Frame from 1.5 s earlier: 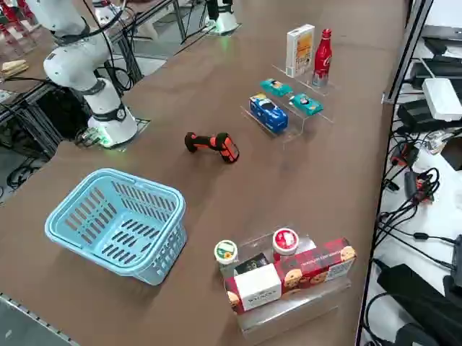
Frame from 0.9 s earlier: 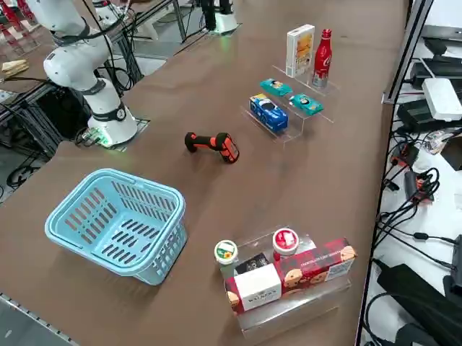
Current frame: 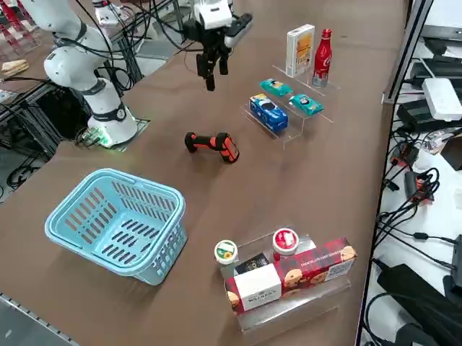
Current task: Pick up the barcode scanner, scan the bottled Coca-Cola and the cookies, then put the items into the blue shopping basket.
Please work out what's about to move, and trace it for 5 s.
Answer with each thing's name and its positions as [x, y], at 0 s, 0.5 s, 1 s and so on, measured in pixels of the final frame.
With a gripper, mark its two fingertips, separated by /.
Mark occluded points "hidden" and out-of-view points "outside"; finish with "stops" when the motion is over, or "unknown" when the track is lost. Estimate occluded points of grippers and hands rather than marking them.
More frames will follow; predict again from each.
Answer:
orange and black barcode scanner: [214, 146] [214, 146] [214, 146] [214, 146] [214, 146] [214, 146] [214, 146] [215, 144] [219, 131] [224, 109] [230, 93]
gripper: [211, 90]/[225, 75] [203, 106]/[217, 91] [198, 119]/[213, 104] [200, 130]/[214, 115] [198, 138]/[212, 124] [199, 149]/[213, 135] [202, 154]/[214, 141] [206, 152]/[212, 145] [209, 143]/[215, 135] [217, 115]/[222, 107] [217, 108]/[222, 99]

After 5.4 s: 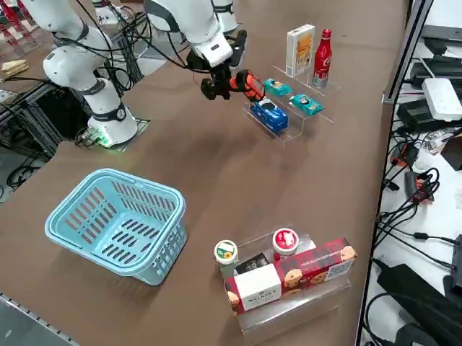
orange and black barcode scanner: [235, 86] [248, 77] [256, 77] [263, 76] [271, 76] [274, 77] [277, 78] [277, 79] [277, 80] [276, 80] [276, 76]
gripper: [228, 98]/[231, 88] [240, 88]/[243, 77] [253, 83]/[255, 71] [258, 78]/[260, 66] [262, 80]/[264, 68] [264, 78]/[266, 67] [271, 79]/[272, 67] [269, 82]/[271, 70] [268, 83]/[270, 72] [270, 81]/[271, 70] [271, 79]/[272, 68]

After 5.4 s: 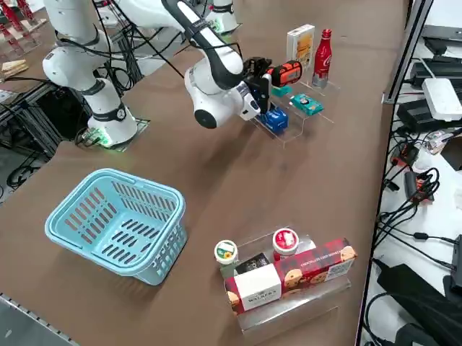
orange and black barcode scanner: [275, 74] [269, 75] [263, 77] [261, 77] [258, 78] [251, 83] [244, 87] [232, 104] [221, 121] [212, 135] [209, 141]
gripper: [269, 73]/[270, 62] [264, 73]/[264, 61] [255, 78]/[255, 67] [252, 79]/[252, 68] [252, 78]/[252, 67] [250, 79]/[250, 67] [234, 98]/[235, 85] [213, 118]/[216, 107] [206, 127]/[211, 117] [203, 146]/[208, 137] [200, 150]/[205, 142]

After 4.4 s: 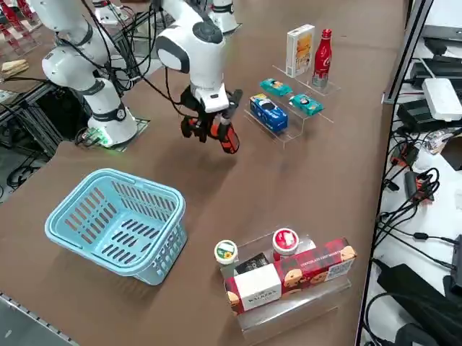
orange and black barcode scanner: [212, 133] [210, 139] [208, 146] [207, 149] stops
gripper: [203, 141]/[208, 133] [200, 150]/[205, 142] [200, 153]/[204, 145] [198, 156]/[203, 149] [195, 159]/[204, 146] [202, 149]/[213, 133] [230, 86]/[239, 71] [269, 47]/[272, 32] [302, 27]/[298, 14] [317, 38]/[312, 26] [325, 39]/[320, 26]

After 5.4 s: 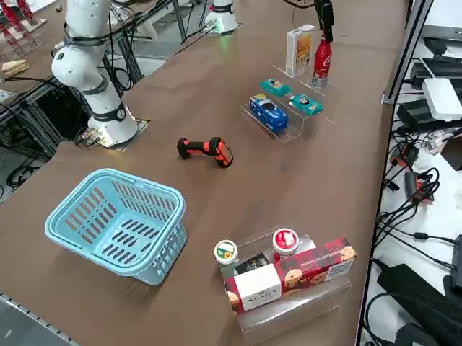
red Coca-Cola bottle: [323, 60] [323, 60] [323, 60] [312, 59] [291, 57] [265, 63] [224, 88] [155, 122] [127, 158] [113, 194] [112, 216]
gripper: [330, 41]/[324, 28] [331, 45]/[326, 34] [330, 43]/[328, 38] [327, 44]/[325, 39] [311, 39]/[309, 34] [279, 42]/[276, 34] [232, 74]/[228, 65] [159, 104]/[155, 94] [100, 144]/[96, 134] [91, 188]/[87, 177] [109, 207]/[105, 196]

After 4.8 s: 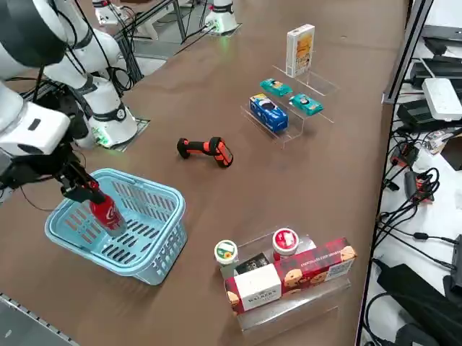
red Coca-Cola bottle: [106, 212] [117, 220] [129, 229] [135, 233] stops
gripper: [100, 199]/[96, 189] [120, 215]/[115, 205] [128, 225]/[123, 215] [132, 230]/[128, 220] [134, 234]/[127, 219] [135, 236]/[123, 211] [132, 214]/[119, 189] [157, 159]/[140, 138] [209, 93]/[191, 73] [243, 54]/[229, 37] [265, 16]/[258, 3]

